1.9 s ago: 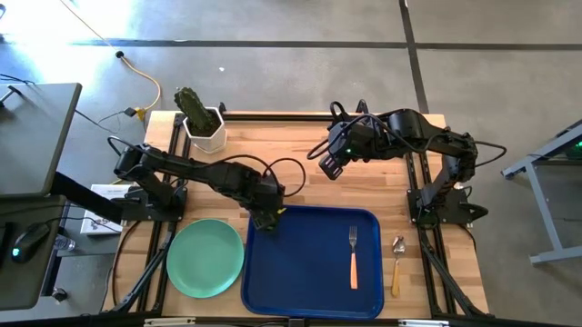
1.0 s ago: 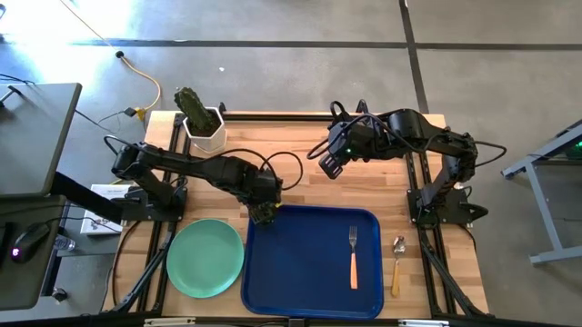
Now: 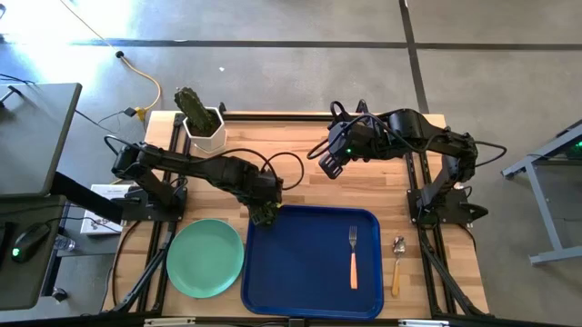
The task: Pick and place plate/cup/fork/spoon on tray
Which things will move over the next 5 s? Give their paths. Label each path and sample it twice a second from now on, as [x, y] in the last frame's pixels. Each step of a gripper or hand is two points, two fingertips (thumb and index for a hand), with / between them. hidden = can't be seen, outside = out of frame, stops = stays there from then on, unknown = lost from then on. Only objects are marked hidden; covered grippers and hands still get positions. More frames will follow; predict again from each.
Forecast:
passerby's hand: outside outside [557, 141]/[566, 130] [499, 25]/[511, 15] outside outside outside outside outside outside outside
robot's left gripper: [258, 199]/[260, 202] [258, 198]/[260, 203] [263, 195]/[266, 201] [241, 192]/[244, 198] [220, 192]/[222, 198] [204, 204]/[206, 212] [204, 221]/[204, 229] [207, 222]/[207, 230] [207, 217]/[207, 224] [208, 212]/[209, 220] [211, 216]/[213, 223]

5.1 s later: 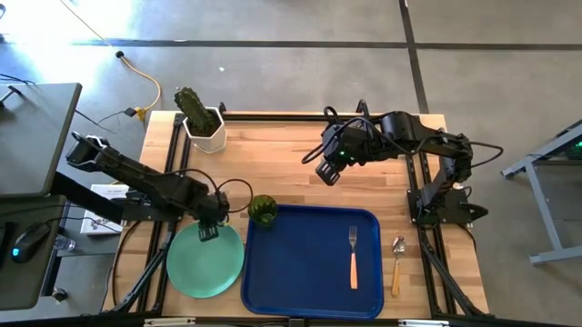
robot's left gripper: [213, 216]/[214, 224] [212, 215]/[213, 223] [213, 212]/[213, 220] [210, 213]/[211, 220] [198, 212]/[203, 218] [196, 217]/[200, 223] [196, 220]/[200, 226] [197, 222]/[199, 225] [198, 224]/[198, 224] [195, 223]/[195, 223] [193, 219]/[193, 219]

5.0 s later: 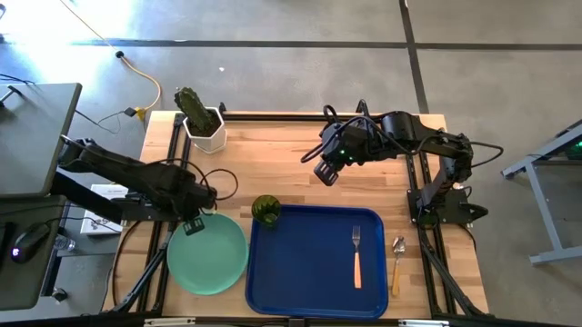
teal plate: [208, 253] [210, 253] [233, 244] [258, 236] [287, 234] [314, 233] [326, 236] [324, 239] [319, 250] [316, 254] [313, 259]
robot's left gripper: [193, 219]/[193, 219] [196, 215]/[196, 215] [215, 199]/[215, 199] [244, 187]/[244, 187] [273, 191]/[273, 191] [287, 196]/[287, 196] [292, 210]/[292, 210] [284, 221]/[284, 221] [278, 237]/[278, 237] [273, 248]/[273, 248] [274, 256]/[274, 256]
robot's right gripper: [322, 156]/[326, 151] [319, 155]/[323, 151] [316, 146]/[320, 142] [322, 123]/[328, 120] [333, 115]/[339, 113] [338, 116]/[343, 112] [337, 120]/[341, 115] [336, 123]/[340, 118] [336, 123]/[340, 118] [337, 125]/[341, 121] [336, 130]/[340, 125]

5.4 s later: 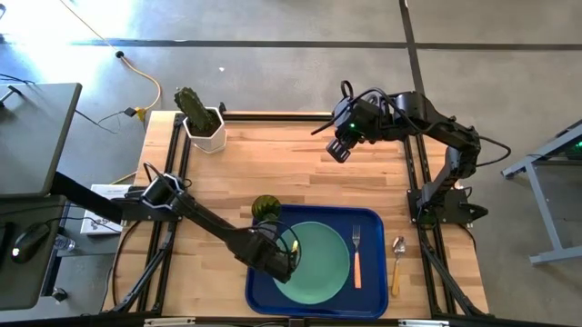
robot's left gripper: [272, 255]/[272, 255] [270, 253]/[270, 253] [270, 253]/[271, 253] [272, 254]/[273, 255] [270, 254]/[275, 255] [270, 256]/[275, 257] [269, 237]/[273, 240] [258, 208]/[259, 213] [239, 194]/[239, 200] stops
robot's right gripper: [336, 131]/[340, 127] [336, 133]/[339, 128] [336, 133]/[339, 128] [336, 133]/[339, 128] [336, 133]/[339, 128] [335, 142]/[338, 137] [340, 147]/[343, 142] [340, 178]/[344, 175] [356, 218]/[362, 216] [381, 242]/[387, 242] [397, 256]/[403, 255]

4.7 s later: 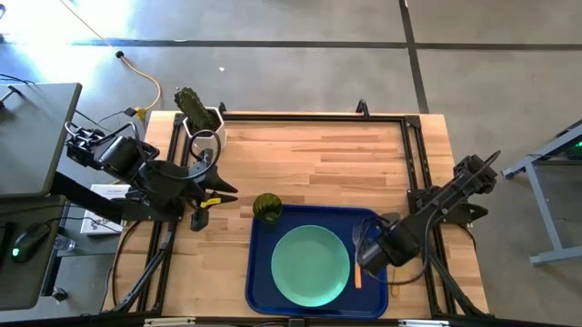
spoon with orange handle: [397, 264] [397, 264] hidden hidden hidden hidden hidden hidden hidden [374, 258] [370, 259]
robot's left gripper: [238, 193]/[237, 198] [238, 192]/[238, 198] [238, 190]/[238, 196] [240, 184]/[241, 189] [242, 182]/[242, 188] [245, 185]/[246, 190] stops
robot's right gripper: [391, 252]/[397, 251] [399, 261]/[405, 261] [396, 271]/[402, 271] [395, 274]/[401, 273] [394, 273]/[403, 272] [393, 276]/[399, 275] [396, 276]/[397, 276] [396, 276]/[397, 275] [387, 271]/[387, 271] [371, 265]/[371, 265] [367, 267]/[367, 267]

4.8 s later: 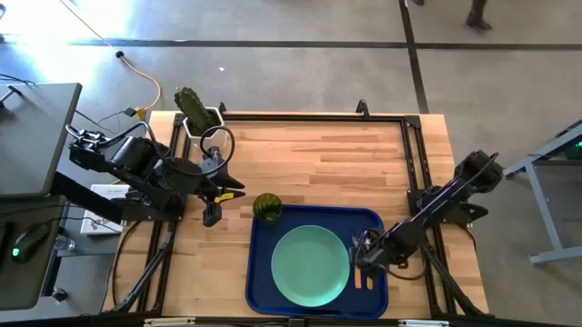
robot's left gripper: [244, 188]/[245, 194] [243, 188]/[244, 194] [243, 188]/[244, 193] [243, 188]/[244, 193] [243, 188]/[244, 194] [243, 188]/[244, 193] [243, 188]/[244, 194] [233, 184]/[233, 190] [216, 176]/[215, 181] [214, 190]/[212, 194] [211, 188]/[210, 193]
robot's right gripper: [367, 266]/[368, 266] [367, 268]/[368, 268] [367, 268]/[369, 268] [366, 269]/[369, 269] [367, 270]/[370, 270] [367, 271]/[372, 271] [367, 270]/[373, 271] [356, 254]/[361, 253] [318, 222]/[322, 217] [316, 191]/[318, 183] [342, 167]/[346, 160]

